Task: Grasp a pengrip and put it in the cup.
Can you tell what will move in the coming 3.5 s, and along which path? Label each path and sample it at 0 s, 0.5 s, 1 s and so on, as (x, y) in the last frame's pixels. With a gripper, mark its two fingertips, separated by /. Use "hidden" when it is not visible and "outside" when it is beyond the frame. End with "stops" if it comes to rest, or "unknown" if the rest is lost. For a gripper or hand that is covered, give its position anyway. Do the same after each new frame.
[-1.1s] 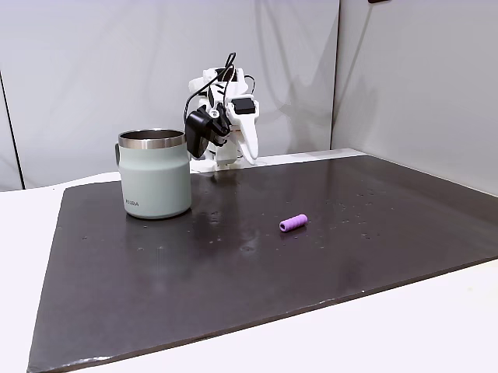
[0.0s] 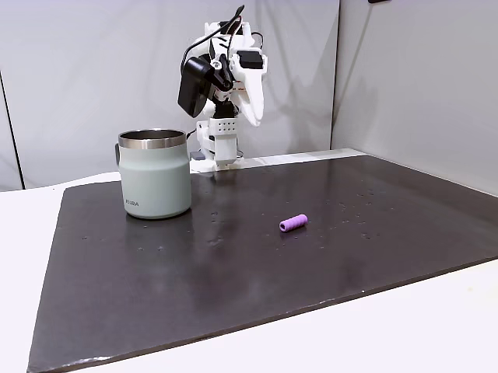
purple pen grip: (293, 223) (293, 223) (293, 223) (291, 221) (269, 200) (219, 146) (169, 93) (142, 90)
white robot gripper: (259, 120)/(257, 126) (275, 157)/(266, 159) (286, 188)/(274, 187) (292, 211)/(282, 208) (274, 204)/(268, 199) (223, 149)/(220, 146) (171, 95)/(172, 93) (143, 92)/(146, 90)

